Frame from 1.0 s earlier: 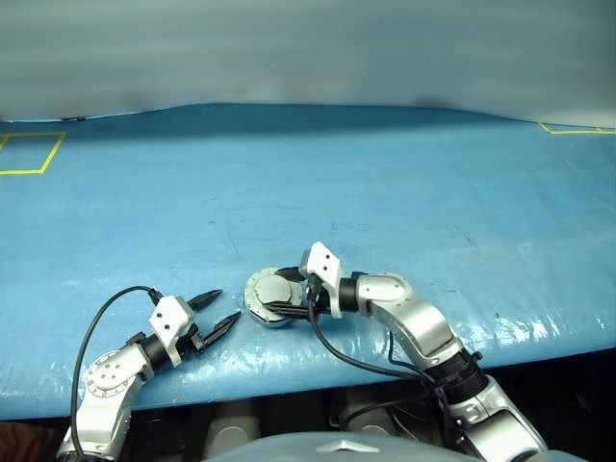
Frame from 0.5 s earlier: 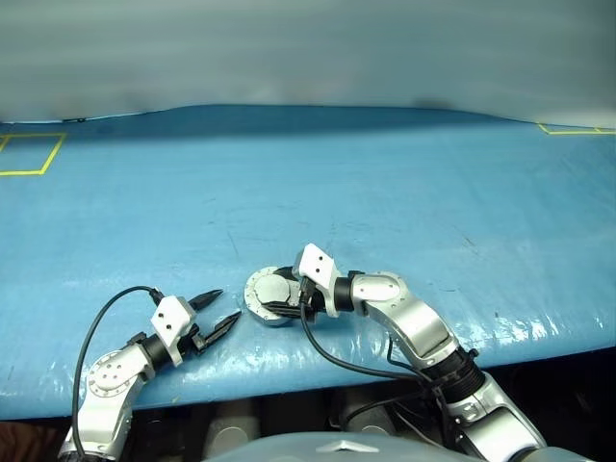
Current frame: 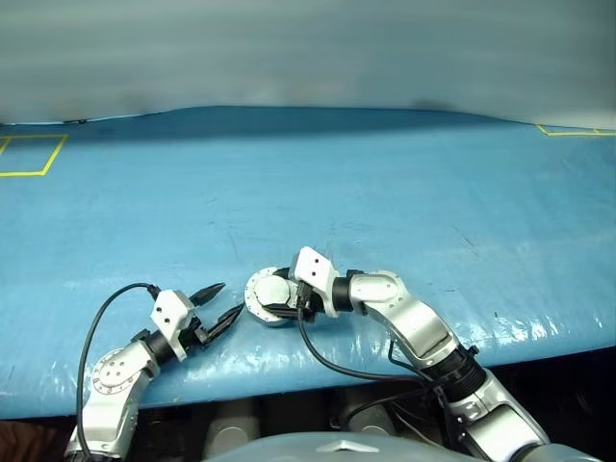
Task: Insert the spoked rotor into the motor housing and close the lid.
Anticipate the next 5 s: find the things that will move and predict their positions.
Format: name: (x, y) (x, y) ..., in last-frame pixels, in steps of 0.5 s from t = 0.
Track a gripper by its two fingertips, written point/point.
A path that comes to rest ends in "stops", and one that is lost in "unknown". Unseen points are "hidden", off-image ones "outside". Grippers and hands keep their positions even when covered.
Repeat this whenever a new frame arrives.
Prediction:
round silver lid: (272, 294) (272, 294) (274, 294) (276, 294) (277, 294) (277, 294) (277, 294) (273, 296) (284, 269) (295, 227) (264, 241)
silver motor housing: (273, 299) (273, 299) (275, 299) (277, 299) (278, 299) (278, 299) (277, 299) (274, 299) (285, 274) (296, 233) (265, 247)
left gripper: (225, 284)/(244, 303) (245, 286)/(248, 289) (247, 287)/(250, 290) (248, 288)/(251, 291) (249, 289)/(252, 292) (249, 288)/(252, 291) (249, 288)/(252, 290) (248, 286)/(251, 289) (239, 270)/(242, 272) (244, 249)/(259, 251) (264, 247)/(273, 240)
right gripper: (262, 307)/(272, 273) (262, 307)/(272, 273) (272, 292)/(288, 263) (283, 277)/(303, 253) (301, 275)/(320, 261) (298, 288)/(310, 287) (290, 300)/(296, 308) (289, 304)/(295, 311) (301, 274)/(305, 283) (314, 236)/(317, 246) (286, 249)/(291, 260)

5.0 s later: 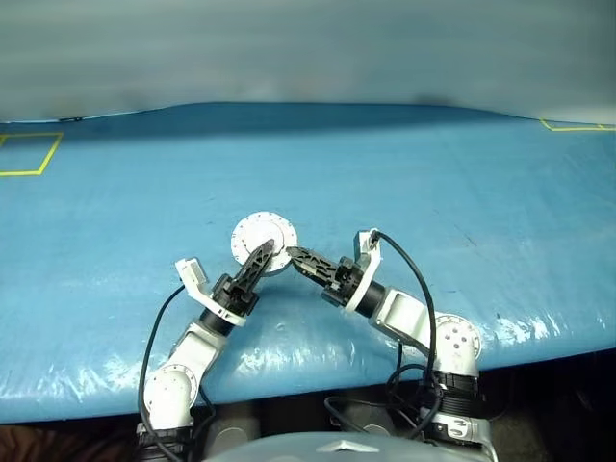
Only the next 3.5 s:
round silver lid: (264, 241) (261, 246) (255, 250) (255, 194) (256, 203) (252, 206) (247, 209) (244, 209)
silver motor housing: (265, 247) (262, 251) (256, 254) (255, 199) (256, 209) (252, 212) (248, 215) (244, 216)
left gripper: (264, 247)/(273, 240) (267, 242)/(272, 229) (259, 244)/(263, 233) (258, 191)/(260, 178) (257, 200)/(259, 188) (259, 205)/(273, 207) (260, 211)/(287, 226) (262, 218)/(293, 242)
right gripper: (286, 249)/(291, 260) (283, 252)/(289, 264) (296, 229)/(302, 241) (318, 225)/(321, 235) (321, 223)/(325, 233) (338, 230)/(351, 230) (354, 236)/(376, 227) (362, 245)/(386, 229)

